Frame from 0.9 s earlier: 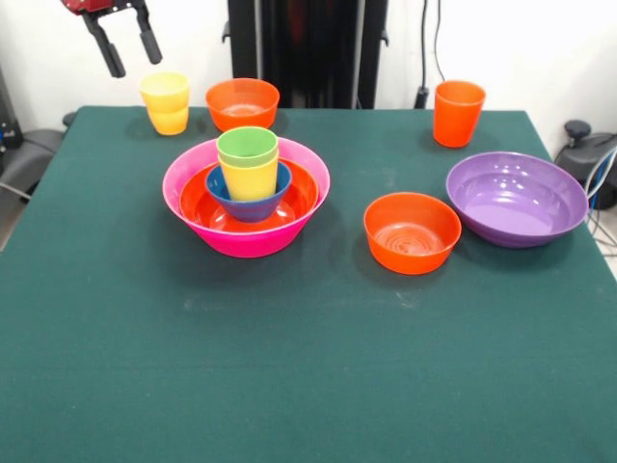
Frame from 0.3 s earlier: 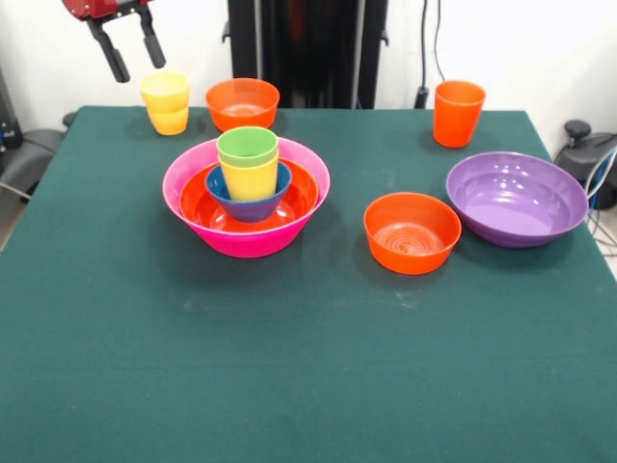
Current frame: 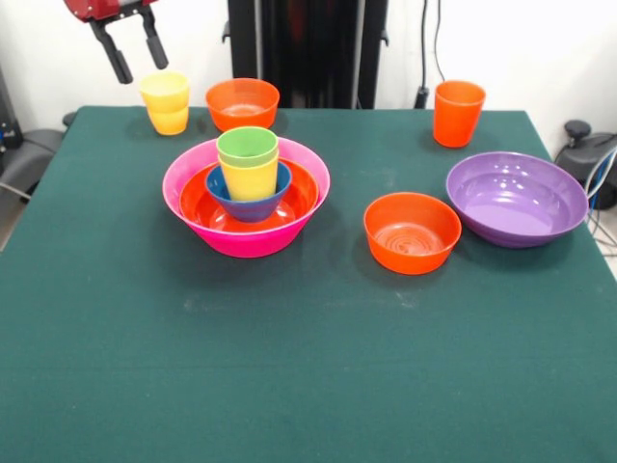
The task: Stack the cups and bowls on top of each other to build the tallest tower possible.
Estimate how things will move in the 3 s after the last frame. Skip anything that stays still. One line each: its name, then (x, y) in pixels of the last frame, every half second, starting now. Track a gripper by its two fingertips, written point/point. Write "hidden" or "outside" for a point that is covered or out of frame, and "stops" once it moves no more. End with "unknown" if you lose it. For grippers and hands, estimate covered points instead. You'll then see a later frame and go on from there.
gripper: (160, 67)/(134, 78) (162, 68)/(136, 78) (162, 68)/(136, 78) (163, 68)/(137, 78) (176, 61)/(151, 71) (183, 64)/(159, 76) (188, 68)/(166, 81)

